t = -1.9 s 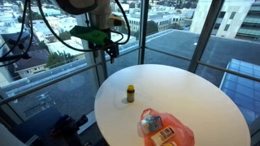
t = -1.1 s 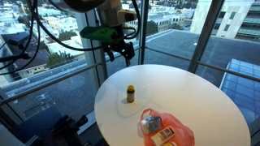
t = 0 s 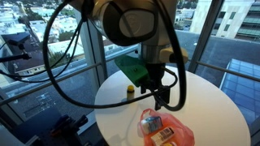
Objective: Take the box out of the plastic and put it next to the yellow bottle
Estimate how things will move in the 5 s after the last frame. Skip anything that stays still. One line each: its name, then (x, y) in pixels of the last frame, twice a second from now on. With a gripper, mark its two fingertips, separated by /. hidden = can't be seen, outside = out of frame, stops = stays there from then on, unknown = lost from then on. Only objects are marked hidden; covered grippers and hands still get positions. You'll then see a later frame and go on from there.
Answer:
small blue and white box: (151, 125) (151, 125) (151, 125) (151, 125) (151, 124) (151, 124) (151, 124) (150, 124) (150, 125) (148, 125) (143, 125)
gripper: (156, 109)/(143, 94) (159, 115)/(146, 100) (157, 123)/(145, 106) (160, 137)/(148, 119) (160, 142)/(149, 124) (161, 134)/(149, 118) (158, 131)/(147, 117) (158, 128)/(148, 114) (156, 129)/(147, 115) (155, 127)/(149, 117) (153, 131)/(147, 120)

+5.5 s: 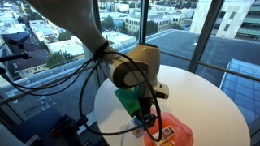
small blue and white box: (139, 126) (133, 111) (131, 106) (129, 105) (125, 100) (120, 93) (118, 90) (121, 90) (122, 90) (120, 89) (118, 89)
gripper: (145, 130)/(138, 120) (140, 114)/(133, 106) (138, 109)/(131, 102) (137, 109)/(129, 102) (136, 106)/(129, 100) (128, 95)/(120, 91) (122, 89)/(115, 86) (127, 92)/(119, 89) (129, 91)/(121, 88) (126, 89)/(118, 86) (123, 88)/(115, 85)

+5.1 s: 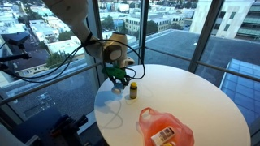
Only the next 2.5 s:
small blue and white box: (118, 88) (119, 94) (121, 95) stops
gripper: (123, 89)/(116, 86) (125, 95)/(117, 92) (129, 91)/(117, 87) (132, 82)/(121, 78) (128, 78)/(117, 72) (119, 69)/(108, 62)

